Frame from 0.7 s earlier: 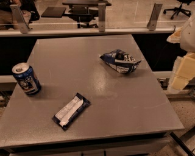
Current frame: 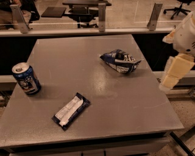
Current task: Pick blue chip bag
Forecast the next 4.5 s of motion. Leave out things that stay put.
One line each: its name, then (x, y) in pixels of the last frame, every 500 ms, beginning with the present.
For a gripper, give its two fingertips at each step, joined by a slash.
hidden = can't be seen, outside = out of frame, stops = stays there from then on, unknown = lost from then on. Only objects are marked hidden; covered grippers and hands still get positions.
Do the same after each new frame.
blue chip bag: (121, 61) (121, 61) (121, 61) (121, 61) (121, 61) (120, 61) (119, 59) (119, 54) (119, 43) (119, 35)
robot gripper: (164, 90)/(164, 40) (147, 85)/(150, 42) (136, 81)/(141, 43) (133, 78)/(138, 43) (129, 76)/(135, 44) (127, 74)/(132, 47) (125, 68)/(128, 52) (124, 60)/(127, 52) (127, 49)/(129, 40) (128, 41)/(131, 32)

